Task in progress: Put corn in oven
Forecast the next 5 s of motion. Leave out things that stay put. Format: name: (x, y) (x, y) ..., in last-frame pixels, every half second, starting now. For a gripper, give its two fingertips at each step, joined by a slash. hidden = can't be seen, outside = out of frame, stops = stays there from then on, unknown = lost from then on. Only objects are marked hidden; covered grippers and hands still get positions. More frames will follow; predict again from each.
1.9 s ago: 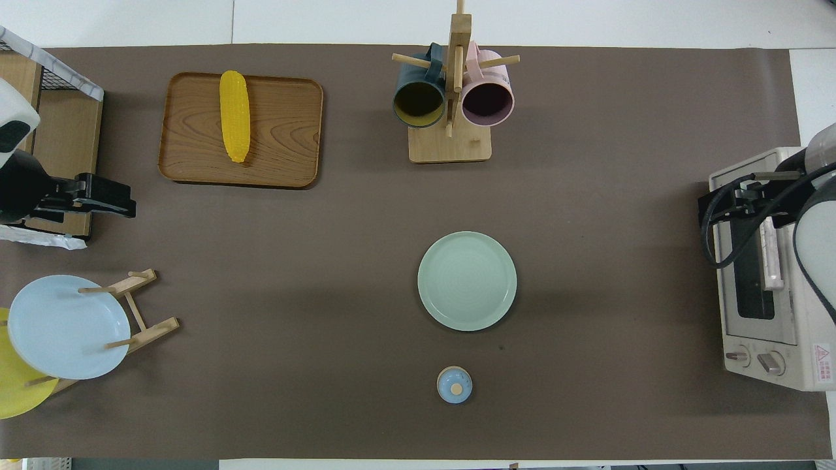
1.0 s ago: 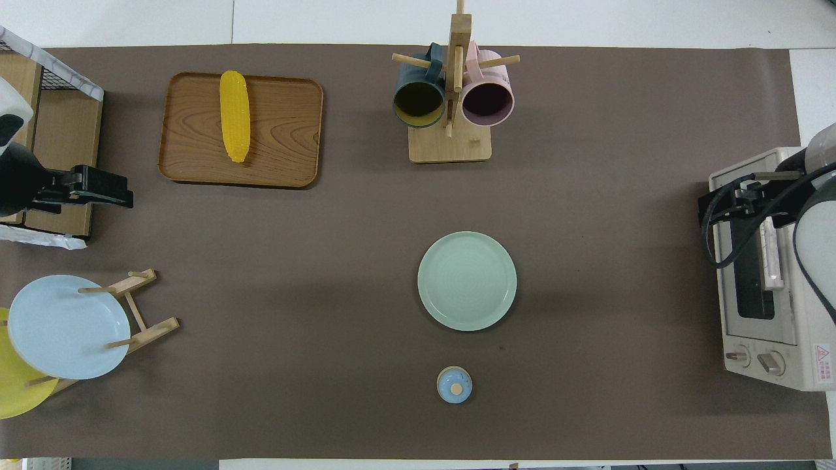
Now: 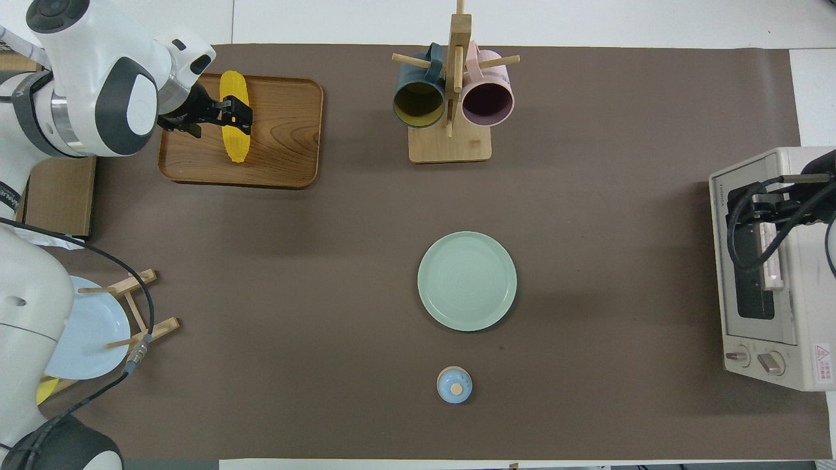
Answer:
yellow corn cob: (235, 116) (235, 116) (235, 116) (234, 116) (229, 114) (239, 127) (339, 211) (416, 265) (459, 280) stops
toaster oven door with glass window: (751, 249) (751, 249) (751, 249) (750, 250) (742, 250) (724, 252) (693, 254) (679, 255) stops
robot's left gripper: (243, 127)/(197, 131) (240, 110)/(195, 114) (251, 108)/(208, 112) (247, 106)/(215, 109) (242, 107)/(216, 109) (254, 117)/(224, 123) (363, 206)/(333, 213) (452, 263)/(422, 266) (476, 266)/(448, 268) (477, 270)/(449, 272) (473, 255)/(425, 260)
robot's right gripper: (780, 222)/(729, 222) (772, 229)/(771, 229) (773, 233)/(773, 233) (774, 239)/(773, 239) (761, 240)/(760, 240) (712, 241)/(711, 241) (650, 244)/(649, 244) (625, 248)/(625, 248) (616, 249)/(616, 250) (614, 242)/(609, 242) (660, 253)/(614, 259)

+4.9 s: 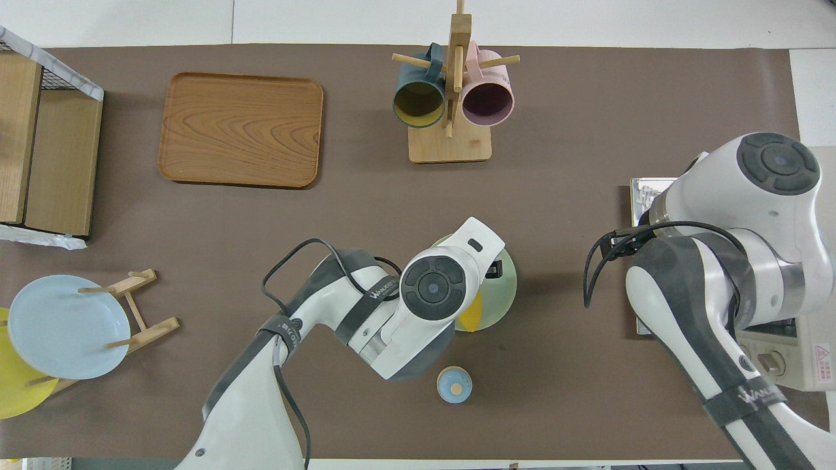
yellow corn cob: (461, 281) (461, 281) (461, 281) hidden (461, 281) (461, 281) (461, 281) (475, 269) (491, 255) (552, 240) (604, 231)
pale green plate: (466, 281) (466, 281) (466, 281) (466, 281) (466, 281) (466, 281) (466, 281) (480, 269) (496, 255) (558, 241) (610, 232)
robot's left gripper: (482, 264)/(435, 268) (390, 206)/(338, 218) (243, 173)/(184, 182) (139, 185)/(73, 189) (142, 187)/(76, 191) (140, 190)/(73, 194) (124, 198)/(55, 204) (126, 194)/(58, 199) (135, 198)/(66, 200) stops
robot's right gripper: (649, 250)/(612, 255) (662, 254)/(607, 264) (551, 264)/(493, 272) (458, 268)/(404, 279) (429, 282)/(388, 290) (428, 289)/(408, 295) (431, 293)/(418, 297) (429, 296)/(427, 297) (453, 275)/(451, 276) (525, 251)/(524, 251) (589, 251)/(588, 252)

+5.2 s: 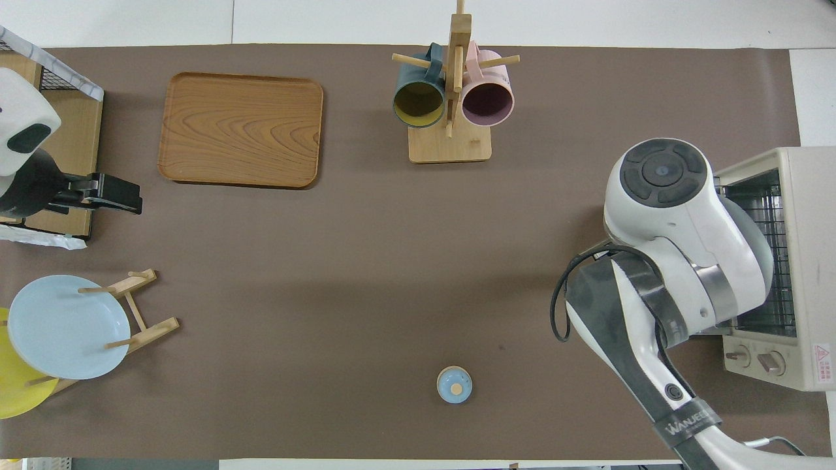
robot's right gripper: (630, 248)/(628, 248) (671, 257)/(669, 258) (696, 260)/(694, 261) (710, 268)/(708, 268) (720, 270)/(702, 277) (707, 262)/(689, 270) (626, 273)/(625, 273) (610, 291)/(610, 291) (616, 303)/(615, 303) (628, 306)/(627, 306) (629, 306)/(629, 306)

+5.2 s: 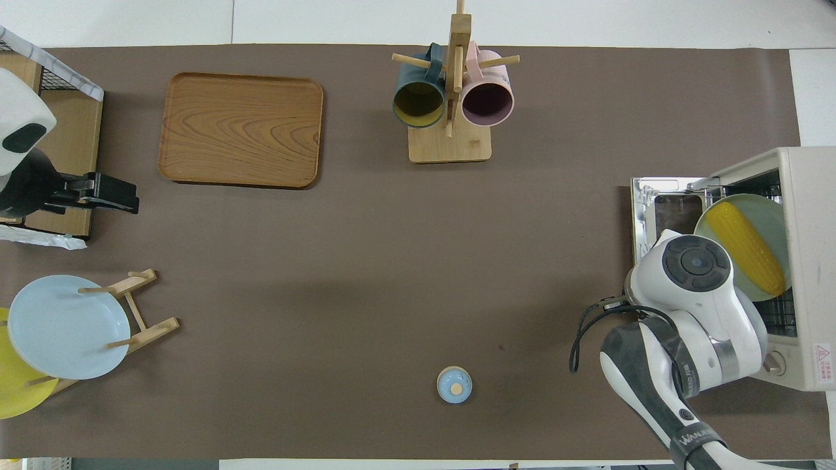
pale green plate: (745, 247) hidden hidden (788, 247) stops
toaster oven door with glass window: (678, 256) (695, 254) (711, 252) (751, 249) stops
robot's right gripper: (630, 306)/(630, 306) (640, 302)/(640, 302) (690, 293)/(690, 294) (785, 295)/(785, 295) (784, 292)/(783, 293) (778, 246)/(742, 264) (764, 212)/(702, 236) (732, 196)/(668, 213) (731, 192)/(667, 209) stops

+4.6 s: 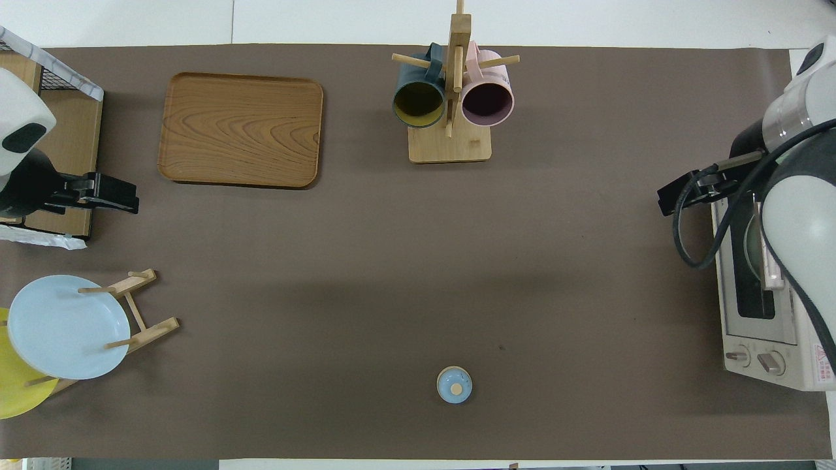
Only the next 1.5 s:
robot's right gripper: (731, 189)/(667, 207) (732, 191)/(666, 205) (735, 194)/(669, 208) (748, 206)/(680, 221)

